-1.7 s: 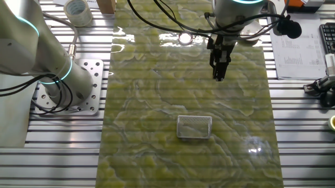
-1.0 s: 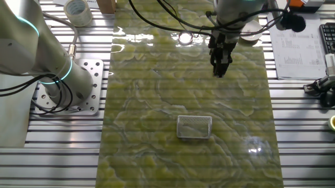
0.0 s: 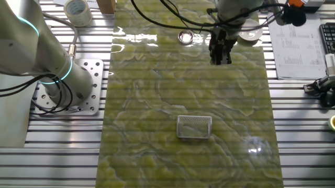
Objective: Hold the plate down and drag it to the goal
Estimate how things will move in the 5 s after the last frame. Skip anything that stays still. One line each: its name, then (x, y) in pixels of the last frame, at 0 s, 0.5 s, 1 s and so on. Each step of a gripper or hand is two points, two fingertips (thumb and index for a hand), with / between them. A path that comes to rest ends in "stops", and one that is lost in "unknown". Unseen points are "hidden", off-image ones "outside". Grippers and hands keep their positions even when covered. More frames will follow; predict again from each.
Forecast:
gripper: (213, 61)/(213, 61) (212, 54)/(212, 54) (210, 48)/(210, 48) (210, 48)/(210, 48) (210, 47)/(210, 47) (210, 48)/(210, 48) (209, 47)/(209, 47) (200, 40)/(200, 40) (196, 37)/(196, 37) (196, 38)/(196, 38) (193, 32)/(195, 36)

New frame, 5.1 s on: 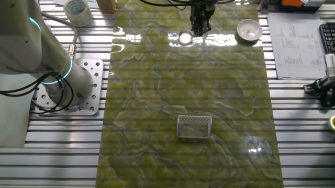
small shiny metal plate: (185, 37) (185, 37) (185, 37) (186, 37) (188, 36) (193, 35) (198, 35) (203, 35) (198, 34) (193, 33) (188, 33)
human hand: outside (190, 15)/(196, 18) (187, 26)/(194, 26) (186, 32)/(194, 33) (188, 32)/(197, 33) (192, 30)/(201, 30) (197, 30)/(206, 28) (202, 29)/(210, 27) (196, 28)/(205, 27) (190, 28)/(199, 28) (186, 28)/(194, 28)
gripper: (193, 31)/(195, 36) (194, 34)/(194, 34) (194, 31)/(194, 31) (190, 31)/(190, 31) (189, 32)/(189, 32) (188, 32)/(188, 32) (189, 33)/(189, 33) (197, 32)/(197, 32) (198, 34)/(198, 34) (199, 36)/(199, 36) (194, 38)/(195, 42)

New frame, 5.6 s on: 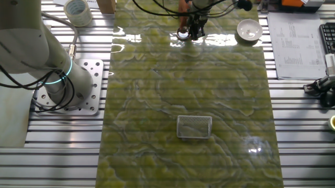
human hand: (181, 29)/(189, 29) (177, 30)/(185, 29) (177, 30)/(185, 29) (179, 30)/(186, 28) (182, 28)/(189, 27) (181, 22)/(188, 22) outside outside outside outside outside
gripper: (190, 35)/(191, 40) (189, 36)/(190, 40) (183, 36)/(185, 40) (183, 37)/(184, 41) (183, 36)/(184, 40) (183, 37)/(183, 38) (184, 37)/(184, 38) stops

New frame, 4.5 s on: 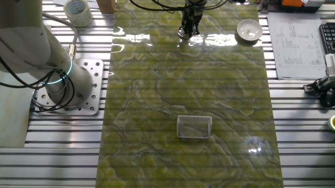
small shiny metal plate: (185, 32) (186, 34) (186, 36) (186, 38) (186, 39) (187, 41) stops
gripper: (186, 38)/(186, 38) (186, 38)/(186, 39) (187, 42)/(187, 42) (187, 44)/(187, 44) (188, 45)/(188, 45) (188, 47)/(188, 47) stops

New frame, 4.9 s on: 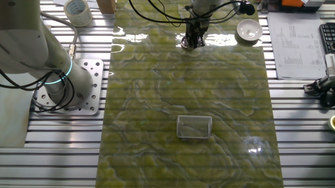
small shiny metal plate: (188, 42) (188, 42) (188, 42) (189, 45) (190, 51) (190, 54) (190, 55) (190, 56) (191, 58) (191, 59) (191, 61)
gripper: (190, 48)/(190, 48) (190, 48)/(190, 48) (190, 48)/(190, 49) (190, 52)/(191, 52) (191, 57)/(191, 57) (191, 61)/(191, 61) (191, 61)/(191, 62) (191, 61)/(191, 62) (191, 61)/(191, 62) (192, 64)/(192, 65) (192, 68)/(192, 68)

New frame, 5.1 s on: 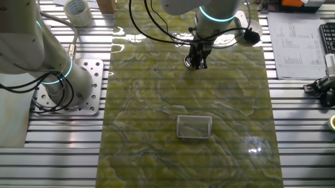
small shiny metal plate: (192, 62) (192, 64) (192, 65) (192, 66) (192, 66) (192, 71) (193, 75) (193, 78) (192, 79) (193, 79) (195, 84)
gripper: (193, 68)/(193, 68) (193, 71)/(193, 71) (193, 73)/(193, 73) (193, 73)/(193, 73) (193, 73)/(193, 73) (193, 76)/(193, 77) (194, 82)/(194, 82) (194, 85)/(194, 85) (194, 85)/(194, 86) (194, 85)/(194, 86) (196, 90)/(196, 91)

